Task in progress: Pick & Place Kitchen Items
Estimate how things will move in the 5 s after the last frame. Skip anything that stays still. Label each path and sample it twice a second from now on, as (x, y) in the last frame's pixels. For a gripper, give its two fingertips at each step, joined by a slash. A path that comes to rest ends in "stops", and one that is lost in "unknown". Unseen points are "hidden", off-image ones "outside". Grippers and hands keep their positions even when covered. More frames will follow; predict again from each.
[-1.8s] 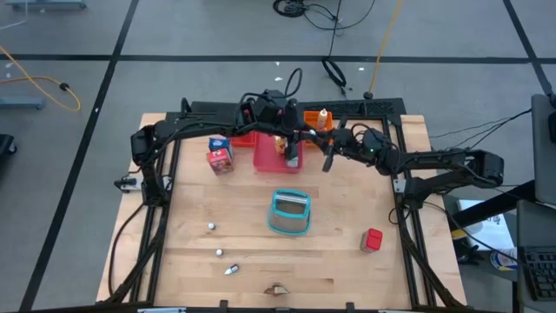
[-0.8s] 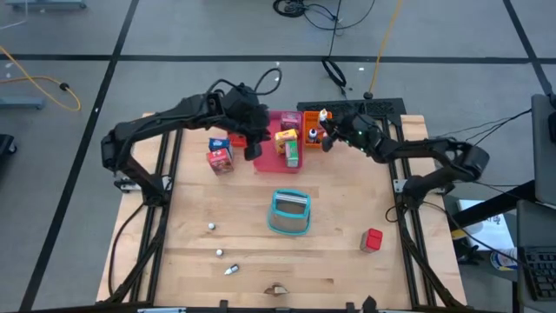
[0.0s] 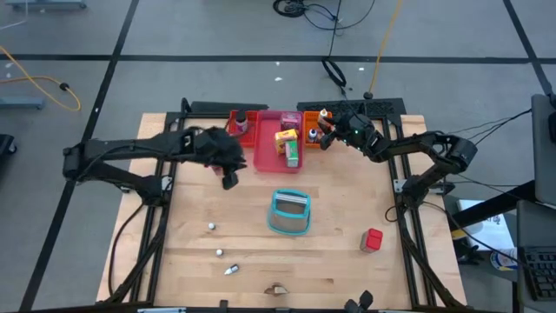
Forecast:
small white-capped bottle: (211, 226) (211, 226) (211, 226) (211, 226) (211, 226) hidden hidden hidden hidden hidden (244, 149)
robot's left gripper: (246, 161)/(247, 165) (229, 190)/(229, 194) (221, 212)/(221, 216) (220, 218)/(221, 222) (216, 217)/(218, 226) (212, 218)/(214, 231) (211, 217)/(214, 229) (214, 223)/(215, 225) (216, 222)/(217, 225) (228, 195)/(229, 198) (246, 151)/(248, 153)

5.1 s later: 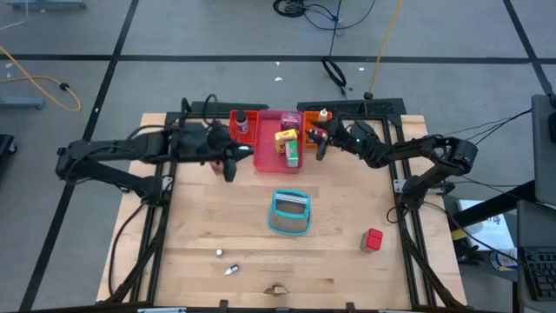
small white-capped bottle: (244, 149) (268, 135) (285, 135) (286, 137) (287, 140) (288, 142) stops
robot's left gripper: (252, 147)/(253, 149) (276, 136)/(276, 138) (292, 137)/(293, 139) (294, 140)/(294, 143) stops
robot's right gripper: (306, 129)/(310, 122) (307, 147)/(311, 136) (300, 155)/(305, 144) (293, 151)/(297, 141) (294, 147)/(299, 137) (293, 148)/(298, 137) (293, 148)/(296, 140) (294, 146)/(297, 140) (294, 145)/(296, 141) (292, 150)/(296, 140) (291, 153)/(295, 142)

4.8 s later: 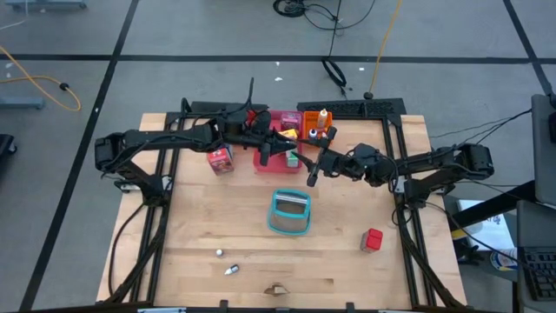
small white-capped bottle: (289, 143) (289, 144) (289, 145) (289, 145) (289, 146) (289, 147) (289, 146) (292, 139) (304, 123) (317, 117) (321, 117)
robot's left gripper: (294, 143)/(294, 146) (294, 145)/(294, 147) (295, 146)/(295, 148) (294, 146)/(294, 149) (295, 147)/(295, 150) (294, 148)/(294, 150) (294, 146)/(294, 149) (286, 138)/(286, 145) (272, 132)/(274, 139) (272, 134)/(275, 141) (273, 137)/(276, 145)
robot's right gripper: (292, 151)/(296, 140) (292, 150)/(295, 144) (291, 155)/(294, 146) (291, 155)/(294, 145) (291, 154)/(294, 146) (292, 152)/(293, 148) (293, 150)/(294, 146) (295, 143)/(297, 140) (308, 126)/(310, 123) (319, 121)/(321, 119) (323, 119)/(326, 117)

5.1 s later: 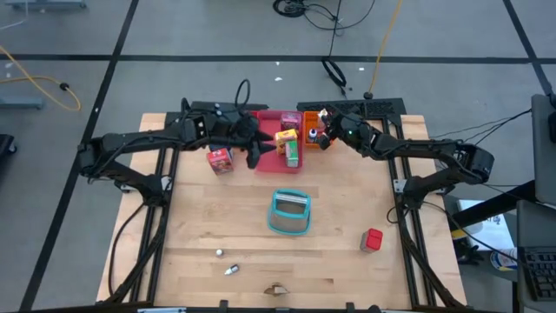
small white-capped bottle: (321, 116) (320, 129) (319, 135) (319, 136) (319, 136) (319, 136) (319, 136) (319, 136) (319, 136) (319, 136) hidden
small white-capped bottle: (219, 253) (219, 253) (219, 253) (219, 253) (219, 253) (219, 253) (219, 252) (219, 251) (224, 244) (236, 217) (253, 178)
robot's left gripper: (273, 138)/(275, 146) (269, 151)/(271, 159) (242, 179)/(245, 188) (225, 212)/(227, 222) (225, 242)/(224, 253) (224, 249)/(223, 259) (222, 245)/(222, 255) (223, 250)/(223, 252) (226, 246)/(226, 248) (235, 214)/(235, 216) (239, 161)/(240, 162)

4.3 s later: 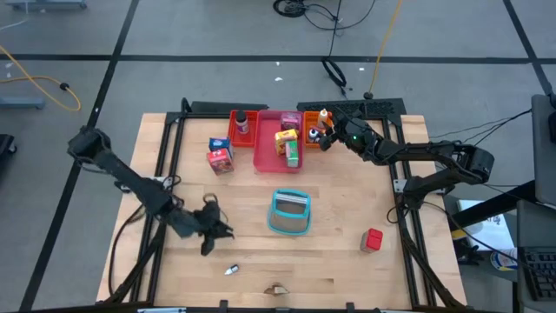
small white-capped bottle: (229, 232) (246, 193) (263, 155) (281, 123) (296, 123) (305, 128) (312, 129) (313, 127) (315, 124) (318, 119) (323, 114)
robot's left gripper: (233, 233)/(233, 234) (237, 183)/(237, 184) (252, 138)/(253, 140) (286, 123)/(286, 125) (300, 120)/(300, 121) (305, 123)/(306, 124) (310, 129)/(311, 131) (309, 127)/(310, 132) (302, 123)/(304, 129) (284, 122)/(287, 128) (290, 149)/(291, 157)
robot's right gripper: (322, 122)/(328, 118) (322, 122)/(328, 118) (318, 124)/(324, 119) (307, 129)/(310, 123) (304, 134)/(307, 126) (302, 134)/(305, 125) (302, 133)/(305, 126) (304, 129)/(305, 126) (307, 125)/(309, 122) (317, 117)/(318, 115) (320, 113)/(322, 111)

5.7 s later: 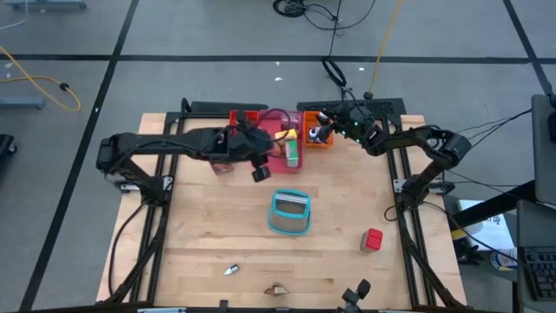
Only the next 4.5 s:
robot's left gripper: (269, 144)/(272, 152) (243, 181)/(244, 188) (233, 229)/(234, 236) (231, 256)/(231, 262) (233, 268)/(235, 274) (232, 268)/(235, 275) (229, 268)/(229, 269) (230, 265)/(231, 267) (231, 228)/(232, 230) (233, 182)/(234, 184)

